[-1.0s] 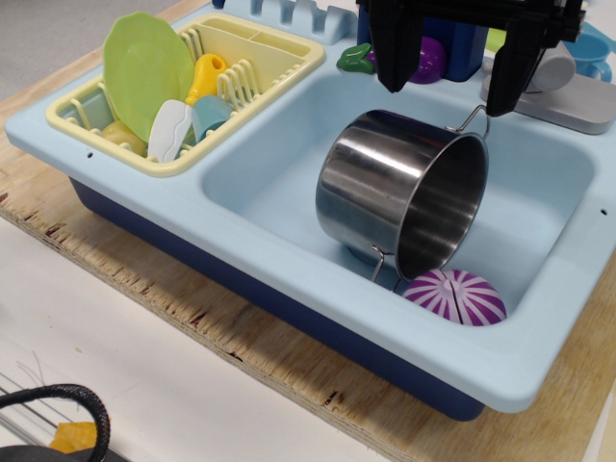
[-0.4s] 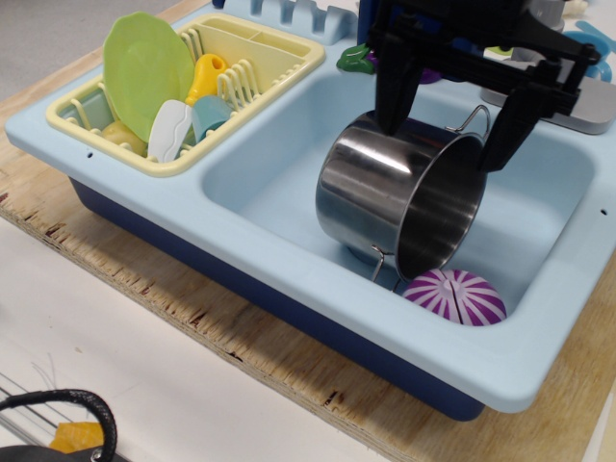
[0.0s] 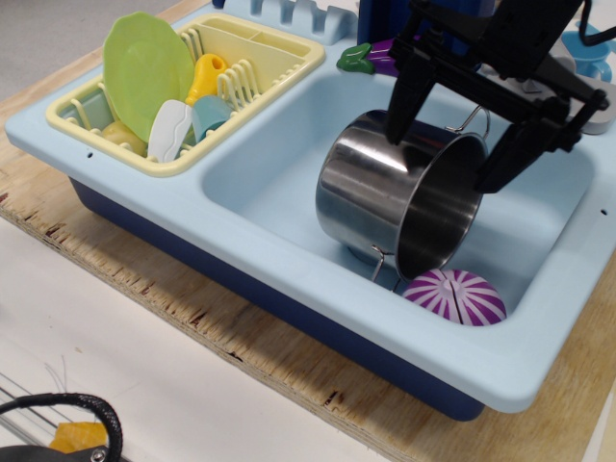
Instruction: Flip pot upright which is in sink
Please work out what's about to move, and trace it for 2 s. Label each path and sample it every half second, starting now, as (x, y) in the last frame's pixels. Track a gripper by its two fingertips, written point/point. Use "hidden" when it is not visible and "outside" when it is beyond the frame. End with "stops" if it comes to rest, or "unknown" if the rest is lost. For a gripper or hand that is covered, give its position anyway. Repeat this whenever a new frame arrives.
steel pot: (402, 196) (400, 195) (397, 193) (400, 167) (423, 137)
purple striped toy onion: (454, 306) (454, 306) (454, 306) (446, 295) (430, 282)
black robot gripper: (394, 143)/(484, 192) (381, 144)/(465, 194) (353, 130)/(435, 176) (335, 134)/(391, 154) (328, 139)/(348, 142)

